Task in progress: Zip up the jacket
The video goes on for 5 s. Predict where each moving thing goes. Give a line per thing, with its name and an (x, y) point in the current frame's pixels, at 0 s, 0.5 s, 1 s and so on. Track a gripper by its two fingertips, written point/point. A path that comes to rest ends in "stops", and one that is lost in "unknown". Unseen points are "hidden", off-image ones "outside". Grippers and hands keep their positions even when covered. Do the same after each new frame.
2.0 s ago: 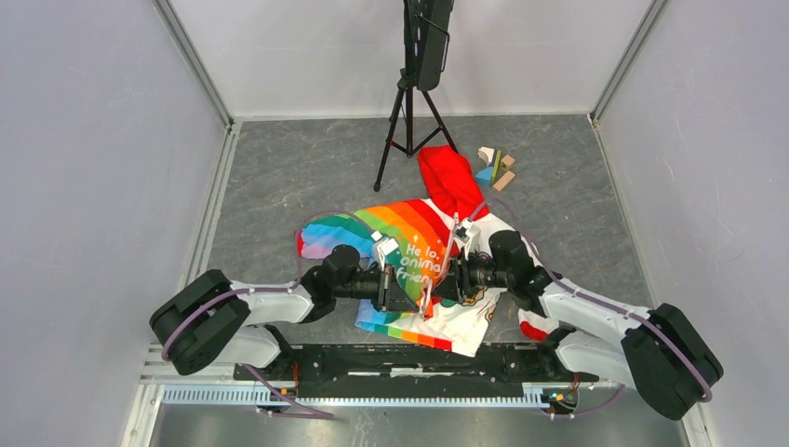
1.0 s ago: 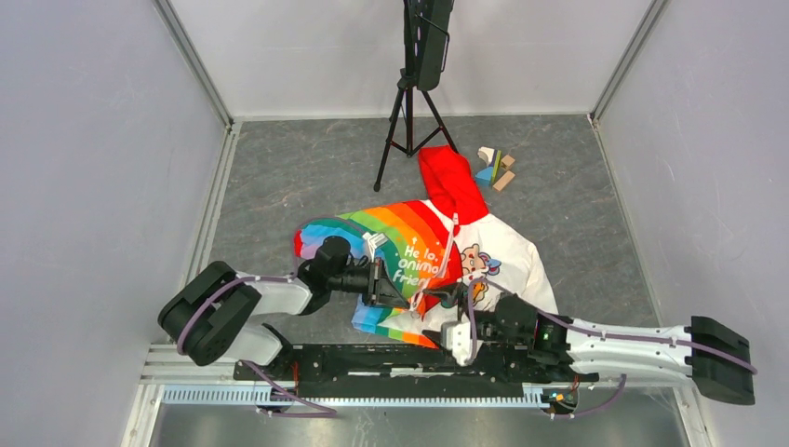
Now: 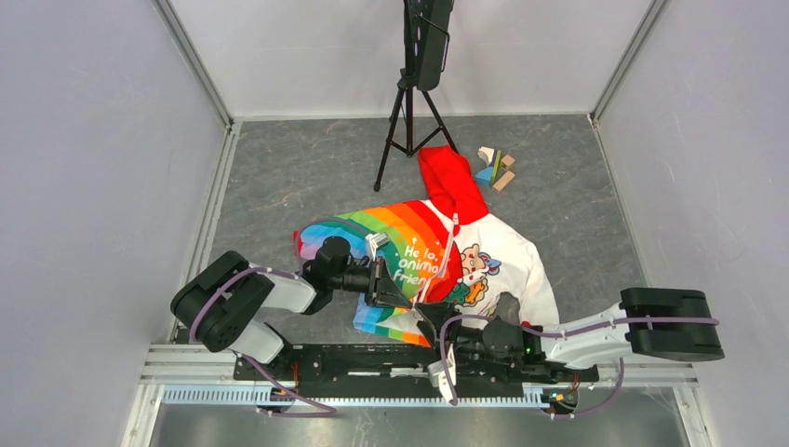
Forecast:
robot's right gripper: (416, 324)/(413, 308) (414, 321)/(412, 304) (412, 319)/(412, 304) (413, 317)/(413, 305) (413, 313)/(413, 311) (414, 312)/(414, 312) (415, 310)/(415, 310) stops

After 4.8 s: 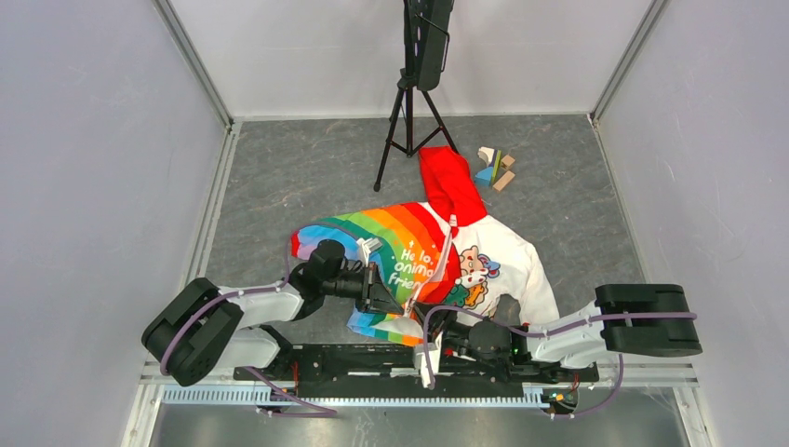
rainbow and white jacket with red hood: (430, 263) (430, 263) (430, 263) (429, 265) (426, 270) (423, 274) stops
robot's left gripper: (403, 311)/(403, 311) (400, 311)/(400, 311) (404, 318)/(404, 318) (404, 321)/(404, 321) (392, 342)/(392, 342) (390, 341)/(390, 341) (390, 348)/(390, 348) stops
robot's right gripper: (412, 308)/(413, 305) (411, 296)/(411, 296) (420, 300)/(420, 300) (426, 298)/(426, 298) (460, 246)/(460, 246) (412, 268)/(423, 250) (410, 316)/(416, 312) (413, 316)/(423, 307) (405, 326)/(410, 318) (402, 327)/(404, 322) (402, 331)/(404, 326)

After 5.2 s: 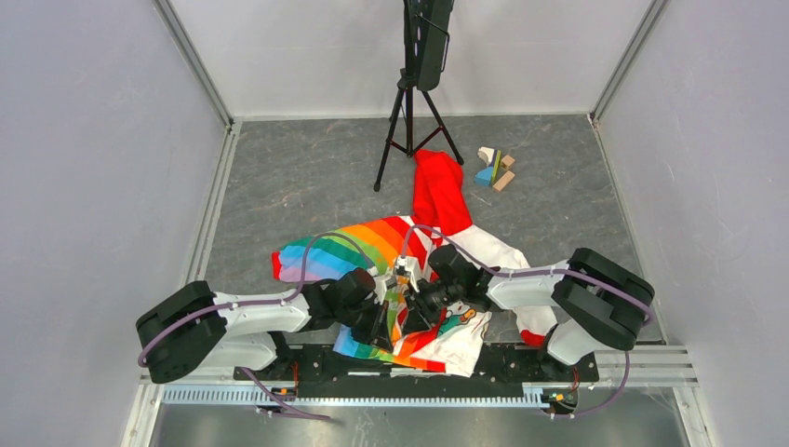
robot's left gripper: (392, 349)/(392, 349) (392, 349)/(392, 349) (396, 341)/(396, 341) (387, 347)/(397, 348) (391, 338)/(404, 334) (395, 343)/(395, 343) (390, 342)/(390, 342) (391, 340)/(391, 340) (392, 336)/(402, 336) (374, 288)/(401, 296) (319, 188)/(354, 204)
robot's right gripper: (403, 332)/(404, 327) (402, 329)/(402, 329) (409, 308)/(409, 308) (407, 312)/(407, 312) (403, 321)/(403, 321) (404, 321)/(404, 321) (428, 280)/(428, 280) (450, 213)/(450, 213) (443, 212)/(456, 194) (468, 195)/(505, 173) (540, 189)/(589, 170)

